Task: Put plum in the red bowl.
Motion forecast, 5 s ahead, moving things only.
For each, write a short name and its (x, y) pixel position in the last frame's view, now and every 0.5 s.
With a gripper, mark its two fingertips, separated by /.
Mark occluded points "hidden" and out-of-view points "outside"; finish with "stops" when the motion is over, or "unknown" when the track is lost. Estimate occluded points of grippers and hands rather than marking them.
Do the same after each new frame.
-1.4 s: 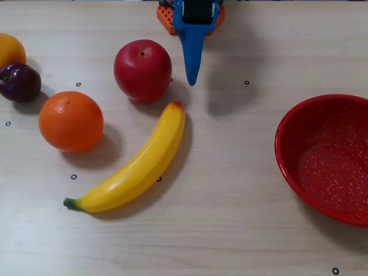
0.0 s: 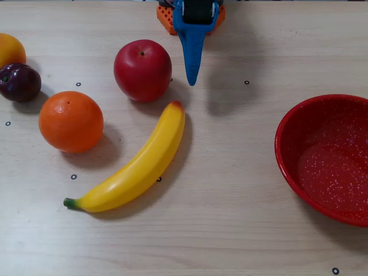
blue robot gripper: (191, 83)/(192, 85) (191, 83)/(192, 85) (191, 83)/(192, 85) (191, 83)/(192, 85) (191, 81)/(191, 83) (186, 68)/(186, 70) (184, 47)/(183, 48) (170, 18)/(169, 19) (128, 7)/(127, 8) (82, 9)/(79, 10) (46, 12)/(41, 12)

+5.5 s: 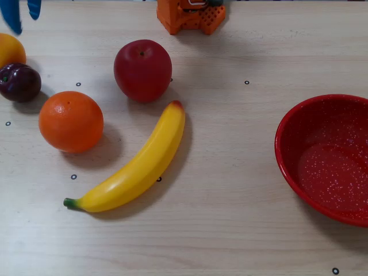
blue robot gripper: (35, 19)/(18, 34) (38, 23)/(3, 47) (41, 41)/(0, 68) (41, 56)/(0, 83) (41, 64)/(0, 91) (41, 63)/(0, 90) (38, 67)/(0, 93) (42, 74)/(0, 99) (44, 79)/(0, 104) (44, 82)/(0, 106) (42, 84)/(1, 108)

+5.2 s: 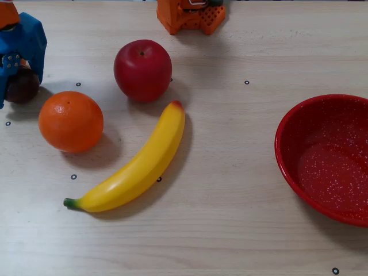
dark purple plum: (19, 84) (29, 79) (18, 61) (63, 49) (203, 49) (287, 54) (324, 79) (346, 125) (364, 159) (367, 164) (367, 164)
blue robot gripper: (40, 84)/(1, 109) (49, 78)/(12, 105) (39, 58)/(4, 84) (78, 49)/(54, 82) (194, 49)/(220, 81) (262, 50)/(320, 84) (298, 77)/(357, 107) (322, 125)/(367, 153) (340, 162)/(367, 184) (341, 171)/(367, 190) (338, 152)/(367, 163)

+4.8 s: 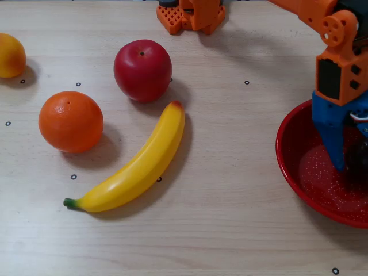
dark purple plum: (366, 160) (367, 170) (367, 161) (367, 170) (367, 163) stops
blue robot gripper: (340, 171)/(367, 188) (333, 124)/(367, 125) (305, 56)/(312, 55) (220, 24)/(223, 25) (199, 3)/(200, 4) (197, 72)/(198, 74) (198, 90)/(199, 92) (194, 84)/(195, 85) (193, 83)/(194, 84) (193, 81)/(193, 82) (191, 76)/(191, 78)

